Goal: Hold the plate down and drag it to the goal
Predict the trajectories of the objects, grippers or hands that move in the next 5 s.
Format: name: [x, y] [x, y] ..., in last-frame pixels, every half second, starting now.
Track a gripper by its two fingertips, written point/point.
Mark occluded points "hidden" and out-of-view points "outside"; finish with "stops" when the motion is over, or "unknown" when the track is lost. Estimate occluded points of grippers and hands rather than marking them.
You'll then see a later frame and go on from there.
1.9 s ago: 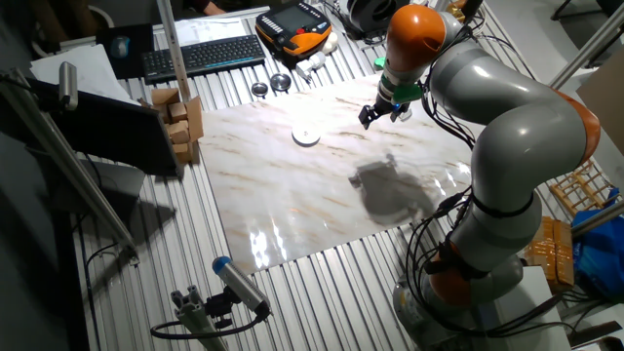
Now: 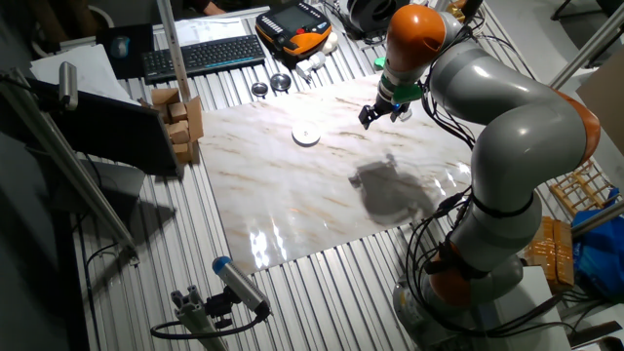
gripper: [365, 127]/[389, 121] [365, 127]/[389, 121] [365, 127]/[389, 121] [366, 127]/[388, 122] [370, 127]/[383, 124] [374, 126]/[378, 126] [376, 126]/[376, 126] [374, 126]/[374, 126] [368, 130]/[368, 130] [362, 134]/[362, 134] [356, 140]/[356, 140]

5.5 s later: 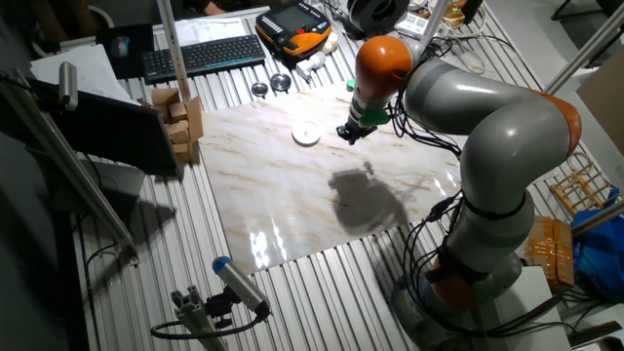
gripper: [350, 143]/[350, 143] [347, 146]/[347, 146] [342, 148]/[342, 148] [339, 149]/[339, 149] [339, 150]/[339, 150] [339, 150]/[339, 150] [339, 150]/[339, 150] [333, 147]/[333, 147] [325, 143]/[325, 143] [321, 140]/[321, 140] [319, 137]/[319, 137]

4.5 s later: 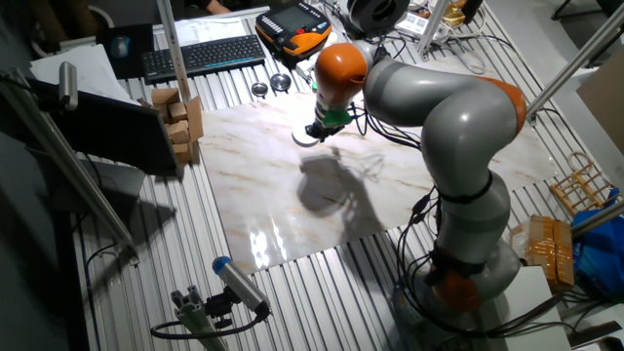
gripper: [321, 140]/[321, 140] [319, 137]/[319, 137] [317, 136]/[317, 136] [313, 137]/[313, 137] [311, 138]/[311, 138] [312, 138]/[312, 138] [310, 138]/[310, 138] [308, 137]/[308, 137] stops

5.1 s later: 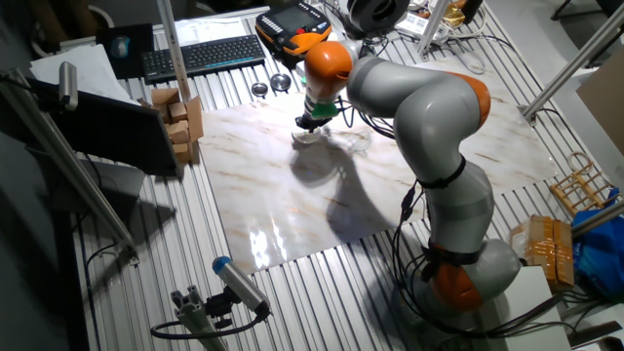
white round plate: [306, 134] [306, 134] [306, 134] [306, 134] [307, 134] [312, 134] [316, 133] stops
gripper: [309, 132]/[309, 132] [312, 131]/[312, 131] [314, 132]/[314, 132] [314, 132]/[314, 132] [316, 132]/[316, 132] [320, 130]/[320, 130] [324, 130]/[324, 130] stops

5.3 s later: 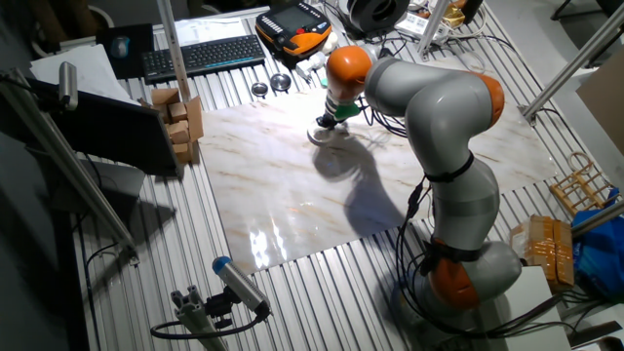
white round plate: [321, 132] [324, 131] [326, 130] [328, 129] stops

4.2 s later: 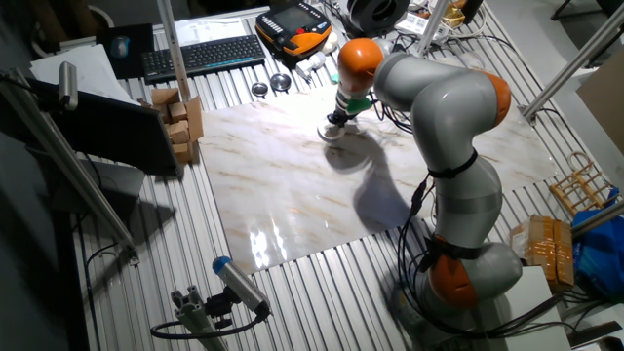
white round plate: [331, 128] [332, 127] [333, 127] [335, 127] [338, 126] [340, 125] [343, 124] [346, 123] [350, 121] stops
gripper: [339, 126]/[339, 126] [338, 126]/[338, 126] [339, 125]/[339, 125] [342, 124]/[342, 124] [345, 122]/[345, 122] [346, 122]/[346, 122] [349, 122]/[349, 122] [352, 121]/[352, 121] [356, 119]/[356, 119] [359, 118]/[359, 118] [361, 118]/[361, 118]

